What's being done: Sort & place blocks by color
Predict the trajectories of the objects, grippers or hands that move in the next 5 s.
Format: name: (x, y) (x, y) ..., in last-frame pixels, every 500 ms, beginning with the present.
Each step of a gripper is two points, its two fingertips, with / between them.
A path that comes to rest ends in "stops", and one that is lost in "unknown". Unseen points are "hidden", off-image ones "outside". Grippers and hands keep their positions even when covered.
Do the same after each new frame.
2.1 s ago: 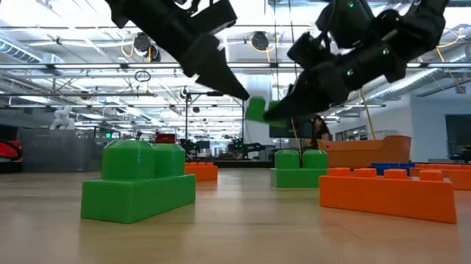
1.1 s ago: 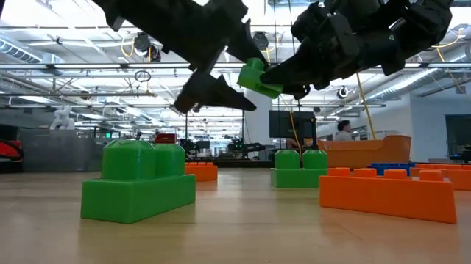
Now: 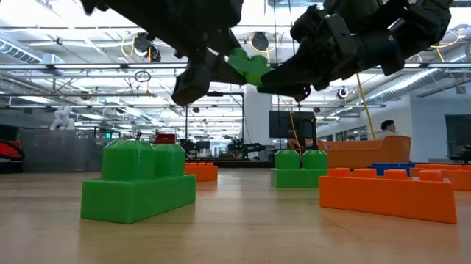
green two-stud block: (249, 67) (211, 60) (174, 71) (137, 83) (103, 94) (90, 98) hidden hidden hidden hidden hidden
robot's left gripper: (247, 60)/(245, 79) (207, 53)/(206, 71) (175, 72)/(180, 77) (119, 82)/(127, 86) (90, 93)/(99, 98) (77, 94)/(87, 102) (86, 94)/(101, 103) (164, 82)/(169, 72) (170, 115)/(173, 110) (194, 123)/(199, 117) (195, 125)/(197, 119)
robot's right gripper: (267, 81)/(264, 89) (271, 95)/(268, 104) (272, 96)/(269, 105) (273, 98)/(270, 107) (273, 98)/(270, 107) (273, 98)/(270, 107) (273, 98)/(270, 107) (273, 99)/(271, 109) (304, 117)/(300, 124) (347, 110)/(341, 114) (399, 153)/(384, 152)

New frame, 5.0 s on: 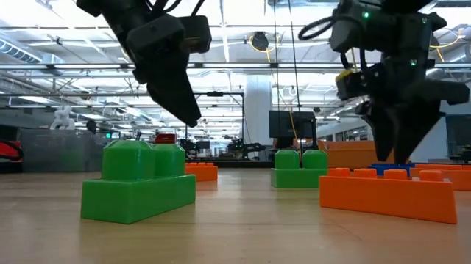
blue long block: (391, 170) (386, 170) (379, 170) (293, 131) (280, 119) (278, 112) (264, 93) (256, 90) (255, 84) stops
robot's left gripper: (195, 125)/(197, 118) (194, 124)/(195, 117) (198, 116)/(204, 116) (203, 112)/(208, 113) (218, 99)/(213, 111) (225, 95)/(208, 117) (244, 71)/(226, 102) (249, 64)/(235, 91) (249, 64)/(239, 83) (246, 66)/(240, 77) (250, 62)/(239, 79)
robot's right gripper: (400, 155)/(385, 153) (403, 175)/(389, 168) (389, 177)/(383, 173) (298, 131)/(298, 132) (287, 122)/(288, 124) (284, 112)/(283, 116) (274, 95)/(273, 102) (262, 90)/(261, 97) stops

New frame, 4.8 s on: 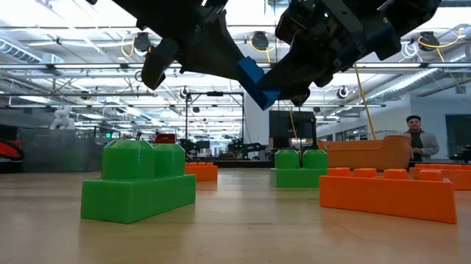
blue long block: (258, 83) (255, 84) (253, 68) (256, 80) (212, 63) (118, 38) hidden hidden hidden hidden hidden
robot's left gripper: (247, 67)/(242, 76) (255, 56)/(236, 84) (265, 68)/(250, 91) (263, 89)/(258, 98) (229, 64)/(224, 71) (105, 44)/(93, 42) outside outside outside outside (137, 103)/(135, 102)
robot's right gripper: (263, 86)/(261, 95) (262, 87)/(260, 95) (259, 69)/(256, 79) (266, 83)/(262, 93) (259, 81)/(257, 95) (264, 94)/(261, 106) (254, 84)/(253, 96) (248, 83)/(250, 95) (248, 82)/(250, 95) (258, 101)/(260, 112) (285, 118)/(279, 127)

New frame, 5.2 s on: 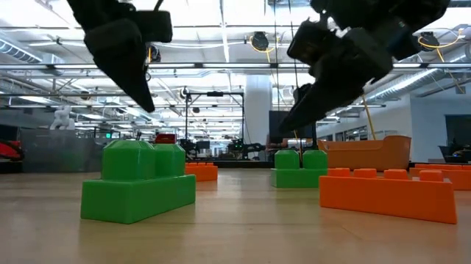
green two-stud block: (300, 170) (300, 170) (300, 170) (297, 170) (287, 162) (267, 128) (255, 104) (241, 83) (241, 81) (242, 90) (236, 88)
robot's left gripper: (152, 112)/(151, 111) (168, 114)/(169, 111) (188, 98)/(192, 90) (189, 97)/(193, 90) (193, 93)/(198, 85) (204, 71)/(195, 78) (209, 73)/(207, 71) (226, 69)/(227, 64) (229, 93)/(231, 94) (235, 84)/(238, 82) (236, 93)/(238, 92)
robot's right gripper: (296, 117)/(286, 127) (325, 137)/(312, 140) (327, 157)/(313, 158) (313, 187)/(305, 182) (288, 170)/(285, 169) (267, 123)/(265, 124) (256, 107)/(256, 108) (245, 90)/(246, 92) (245, 90)/(245, 92) (245, 96)/(246, 97) (246, 99)/(247, 100)

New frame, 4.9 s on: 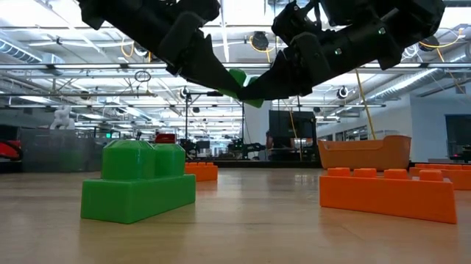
green two-stud block: (242, 89) (209, 83) (165, 87) (104, 107) hidden hidden hidden hidden hidden hidden hidden
orange long block: (196, 172) (196, 172) (196, 172) (196, 172) (196, 172) (196, 172) (196, 172) (194, 172) (205, 163) (238, 129) (263, 99)
robot's left gripper: (236, 91)/(238, 89) (223, 96)/(225, 97) (150, 83)/(155, 85) (94, 99)/(102, 105) (81, 119)/(93, 128) (139, 120)/(151, 116) (180, 123)/(188, 113) (190, 163)/(198, 157) (197, 178)/(203, 179) (257, 123)/(260, 118) (268, 110)/(272, 99)
robot's right gripper: (246, 97)/(246, 98) (247, 102)/(249, 103) (253, 114)/(256, 113) (253, 114)/(256, 113) (253, 114)/(256, 113) (256, 118)/(258, 116) (267, 98)/(272, 96) (286, 87)/(291, 89) (290, 90)/(295, 92) (289, 91)/(281, 90) (285, 95)/(275, 80)

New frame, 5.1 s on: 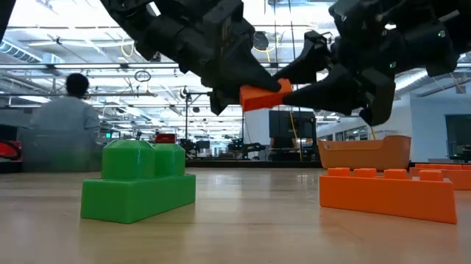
orange long block: (266, 95) (269, 88) (283, 95) (300, 105) (317, 115) (341, 133) hidden hidden hidden hidden hidden
robot's left gripper: (272, 103)/(276, 90) (276, 96)/(280, 82) (261, 121)/(265, 111) (216, 145)/(219, 151) (211, 133)/(214, 139) (218, 117)/(221, 121) (217, 109)/(220, 111) stops
robot's right gripper: (286, 98)/(275, 82) (281, 94)/(276, 85) (284, 105)/(282, 101) (287, 117)/(289, 114) (318, 113)/(322, 111) (347, 126)/(351, 124) (344, 129)/(358, 124) (331, 111)/(336, 130) (406, 111)/(418, 141) (442, 95)/outside (323, 36)/(323, 75)

